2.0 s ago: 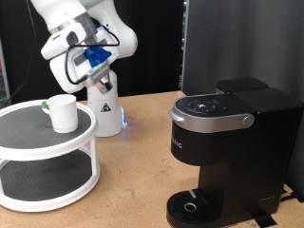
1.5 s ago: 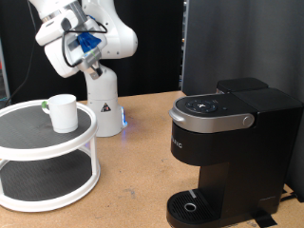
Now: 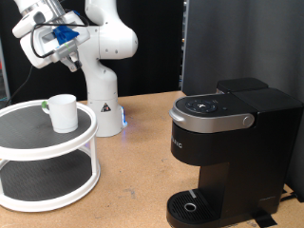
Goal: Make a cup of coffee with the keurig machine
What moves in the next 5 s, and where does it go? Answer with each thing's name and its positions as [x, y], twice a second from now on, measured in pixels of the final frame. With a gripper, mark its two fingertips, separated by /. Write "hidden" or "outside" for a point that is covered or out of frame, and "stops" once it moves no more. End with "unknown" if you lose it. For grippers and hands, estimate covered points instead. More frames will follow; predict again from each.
robot gripper: [75, 70]/[79, 67] [67, 68]/[71, 65] [58, 66]/[63, 63] [49, 60]/[54, 57] [45, 57]/[49, 54] [44, 57]/[49, 53] [43, 56]/[48, 53] [42, 56]/[47, 52] [43, 56]/[48, 53] [45, 64]/[49, 61] [43, 72]/[48, 69]

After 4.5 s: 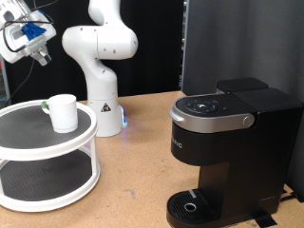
robot gripper: [45, 64]/[49, 61] [43, 72]/[48, 69] [41, 78]/[47, 75] [40, 83]/[46, 80] [39, 88]/[45, 86] [38, 94]/[46, 90] [36, 99]/[51, 90] [38, 104]/[56, 91] [38, 107]/[56, 93] [38, 109]/[57, 94] [38, 110]/[57, 96]

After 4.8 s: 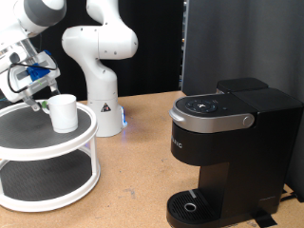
white mug: [62, 113] [62, 113] [62, 113] [64, 112] [66, 109] [67, 100] [74, 95] [92, 97] [112, 105] [120, 110] [125, 121]
robot gripper: [38, 110]/[57, 95] [40, 110]/[56, 96] [41, 110]/[55, 96] [45, 109]/[54, 99] [49, 107]/[53, 103] [50, 98]/[54, 94] [56, 93]/[60, 89] [73, 95]/[77, 91] [92, 102]/[96, 99] [100, 107]/[104, 103] [105, 118]/[109, 114]

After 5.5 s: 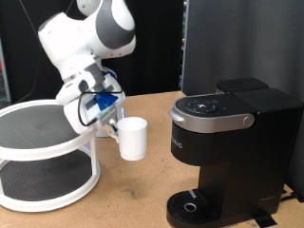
white mug: [132, 138] [135, 153] [131, 165] [132, 166] [133, 168] [134, 169] [135, 167] [138, 167] [142, 167] [150, 172] [160, 180]
robot gripper: [113, 134]/[116, 130] [117, 148]/[121, 143] [113, 160]/[117, 155] [114, 161]/[118, 156] [115, 163]/[119, 158] [116, 163]/[120, 159] [117, 162]/[121, 158] [120, 162]/[124, 157] [124, 162]/[128, 158] [131, 167]/[135, 162] [141, 175]/[145, 170]

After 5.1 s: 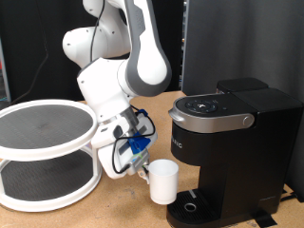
white mug: [162, 181] [173, 181] [182, 181] [185, 182] [185, 185] [182, 194] stops
robot gripper: [143, 176]/[147, 171] [154, 177]/[158, 172] [163, 177]/[167, 172] [166, 177]/[170, 172] [165, 179]/[170, 172] [161, 184]/[171, 169] [147, 177]/[158, 158] [138, 167]/[149, 145] [146, 152]/[156, 130] [153, 136]/[163, 114] [151, 109]/[158, 88]

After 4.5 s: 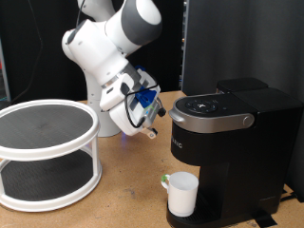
robot gripper: [153, 136]/[163, 114] [151, 109]/[158, 88] [149, 88]/[155, 69] [161, 78]/[167, 60] [179, 58]/[183, 44] [188, 55]/[186, 41] [195, 52]/[188, 39] [201, 49]/[189, 37] [207, 50]/[192, 39] [211, 59]/[197, 45] [214, 64]/[200, 48]

